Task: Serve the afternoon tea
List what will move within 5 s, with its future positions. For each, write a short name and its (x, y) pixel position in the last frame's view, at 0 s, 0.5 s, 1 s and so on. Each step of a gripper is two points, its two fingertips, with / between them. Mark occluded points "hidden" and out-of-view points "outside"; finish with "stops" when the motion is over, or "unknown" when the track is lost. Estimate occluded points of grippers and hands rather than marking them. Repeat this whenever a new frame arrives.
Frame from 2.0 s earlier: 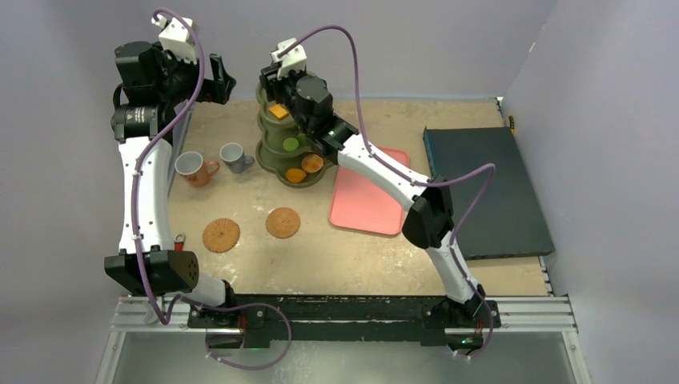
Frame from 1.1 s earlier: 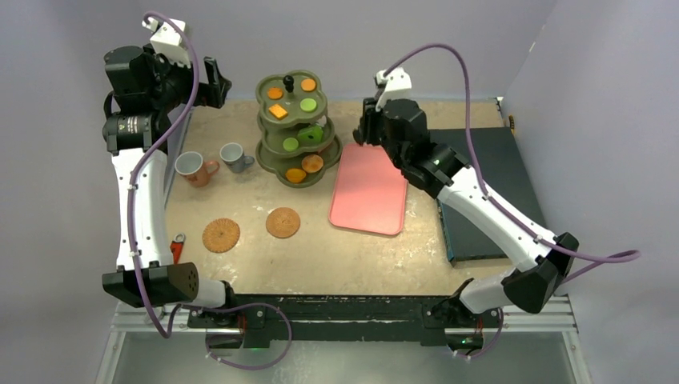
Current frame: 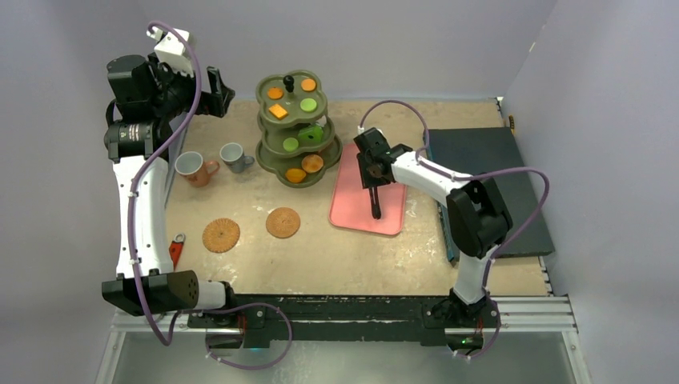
black tongs: (373, 192) (375, 187) (377, 182) (377, 181) (378, 177) (378, 168) (380, 150) (379, 146) stops
pink tray: (369, 190) (369, 190) (369, 190) (370, 189) (371, 185) (373, 174) (376, 154) (376, 149) stops
robot's left gripper: (197, 81)/(233, 91) (197, 81)/(233, 91) (197, 82)/(233, 91) (197, 83)/(233, 94) (198, 87)/(234, 97) (200, 92)/(235, 103) (215, 101)/(245, 113) (262, 91)/(286, 104) (281, 86)/(300, 96) (297, 85)/(303, 89) (302, 77)/(308, 80)
robot's right gripper: (369, 184)/(377, 182) (369, 181)/(380, 180) (365, 179)/(388, 177) (335, 205)/(357, 201) (350, 238)/(362, 237) (365, 214)/(376, 216) (375, 190)/(385, 192) (382, 178)/(392, 180) (378, 181)/(387, 183) (366, 189)/(374, 190) (367, 189)/(375, 189)

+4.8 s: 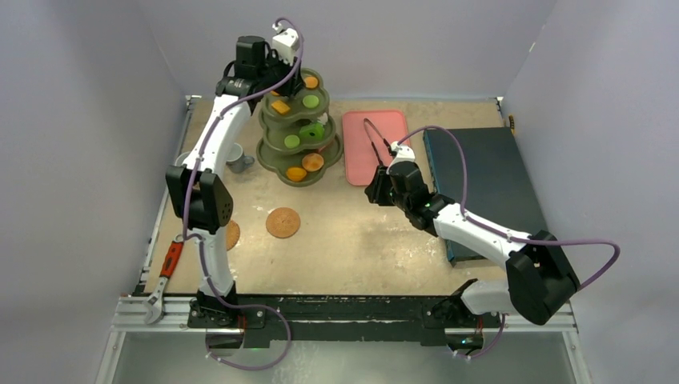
round woven coaster: (282, 223) (282, 223) (282, 223) (282, 223) (298, 223) (325, 223) hidden (339, 223) stops
round woven coaster: (221, 234) (221, 234) (221, 234) (221, 234) (221, 234) (221, 234) (220, 235) (220, 235) (217, 239) (251, 242) (271, 241)
robot's left gripper: (299, 80)/(305, 84) (304, 70)/(310, 74) (296, 63)/(315, 74) (241, 46)/(275, 62) (210, 85)/(245, 95) (213, 123)/(243, 142) (195, 130)/(226, 143) (186, 132)/(218, 142) (187, 127)/(218, 137) (193, 131)/(222, 140) (205, 141)/(226, 148)
robot's right gripper: (367, 189)/(374, 190) (367, 189)/(375, 189) (347, 195)/(354, 194) (272, 214)/(281, 209) (283, 225)/(289, 221) (332, 221)/(338, 219) (259, 213)/(266, 208) (228, 238)/(234, 228) (222, 241)/(225, 233) (259, 244)/(262, 237) (276, 239)/(280, 232)

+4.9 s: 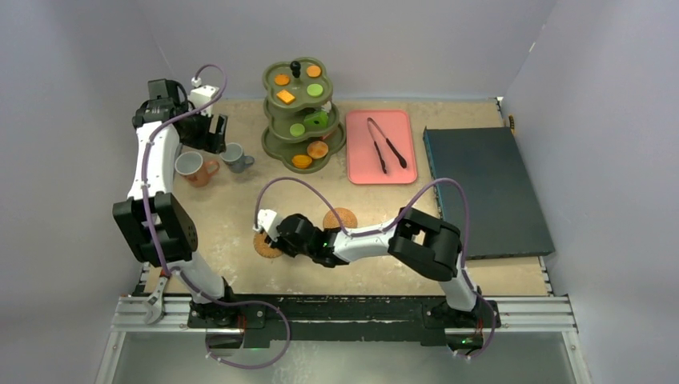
small grey mug: (236, 158) (236, 158) (241, 157) (252, 167) (261, 175) (261, 175) (261, 175) (262, 173) (265, 179) (271, 185) (286, 192)
robot's left gripper: (201, 141)/(225, 149) (227, 142)/(237, 147) (230, 144)/(231, 145) (239, 161)/(239, 161) (243, 161)/(248, 165) (249, 165)/(258, 184) (255, 167)/(257, 187) (263, 173)/(263, 175) (262, 170)/(262, 171) (272, 178)/(272, 179) (285, 185)/(285, 186)
robot's right gripper: (278, 241)/(281, 235) (271, 212)/(276, 204) (299, 214)/(304, 208) (302, 210)/(308, 204) (304, 212)/(310, 205) (306, 212)/(313, 205) (307, 209)/(315, 202) (310, 206)/(318, 200) (312, 204)/(319, 198) (315, 204)/(322, 198) (320, 207)/(327, 201)

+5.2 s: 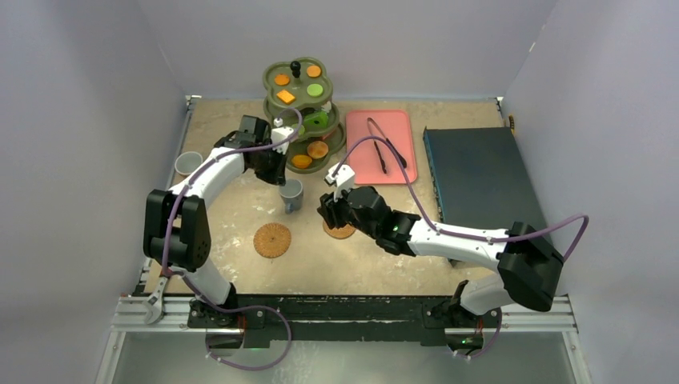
small grey mug: (291, 195) (291, 194) (292, 194) (293, 193) hidden hidden (336, 205) (339, 207) (342, 209) (342, 213) hidden
robot's left gripper: (285, 182)/(285, 183) (282, 182)/(287, 182) (274, 175)/(290, 176) (215, 145)/(240, 146) (190, 148)/(215, 150) (191, 149)/(215, 152) (192, 149)/(216, 152) (195, 151)/(218, 155) (195, 151)/(218, 155) (195, 151)/(217, 155) (182, 142)/(207, 149)
robot's right gripper: (318, 208)/(329, 200) (307, 211)/(325, 199) (287, 213)/(305, 201) (283, 215)/(297, 206) (301, 200)/(303, 199) (308, 199)/(311, 198) (330, 206)/(333, 204) (344, 219)/(347, 218) (349, 224)/(352, 223) (349, 227)/(352, 226) (340, 226)/(356, 218)

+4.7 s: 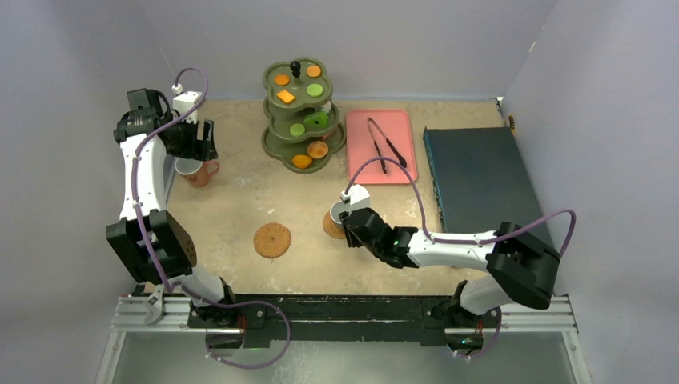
terracotta mug: (194, 169) (194, 169) (194, 169) (196, 166) (235, 175) (248, 177) (259, 180) stops
robot's left gripper: (193, 150)/(216, 155) (168, 144)/(191, 149) (164, 157)/(181, 158) (183, 165)/(185, 165) (222, 170)/(224, 170) (252, 173)/(256, 175) (246, 157)/(262, 166) (199, 136)/(222, 142) (186, 142)/(209, 146) stops
robot's right gripper: (345, 229)/(354, 224) (333, 215)/(352, 206) (328, 213)/(347, 203) (325, 208)/(344, 198) (319, 212)/(337, 202) (285, 216)/(301, 201) (278, 199)/(291, 183) (271, 196)/(280, 181) (281, 188)/(290, 171) (282, 186)/(287, 166) (274, 187)/(278, 169)

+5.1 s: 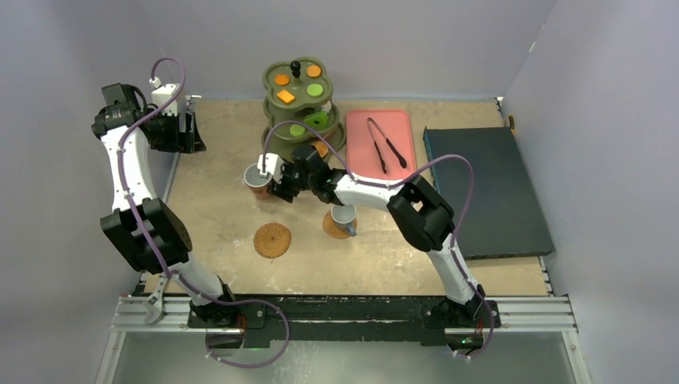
round woven coaster: (272, 240) (272, 240) (272, 240) (272, 240) (272, 240) (272, 240) (272, 240) (276, 233) (285, 220) stops
terracotta mug: (261, 180) (257, 183) (256, 181) (257, 185) (260, 195) (262, 230) (266, 229) (271, 221) (282, 208) stops
robot's left gripper: (182, 144)/(205, 147) (181, 145)/(203, 147) (179, 145)/(200, 148) (179, 145)/(200, 148) (181, 148)/(201, 150) (186, 158)/(207, 160) (186, 158)/(207, 160) (186, 158)/(207, 160) (186, 158)/(208, 159) (186, 156)/(208, 158) (203, 159)/(227, 162)
robot's right gripper: (271, 194)/(275, 177) (268, 195)/(271, 183) (267, 190)/(271, 181) (269, 189)/(270, 187) (277, 198)/(278, 195) (280, 236)/(281, 233) (283, 236)/(284, 233) (288, 227)/(290, 225) (297, 219)/(299, 216) (293, 231)/(311, 209) (314, 177)/(339, 160)

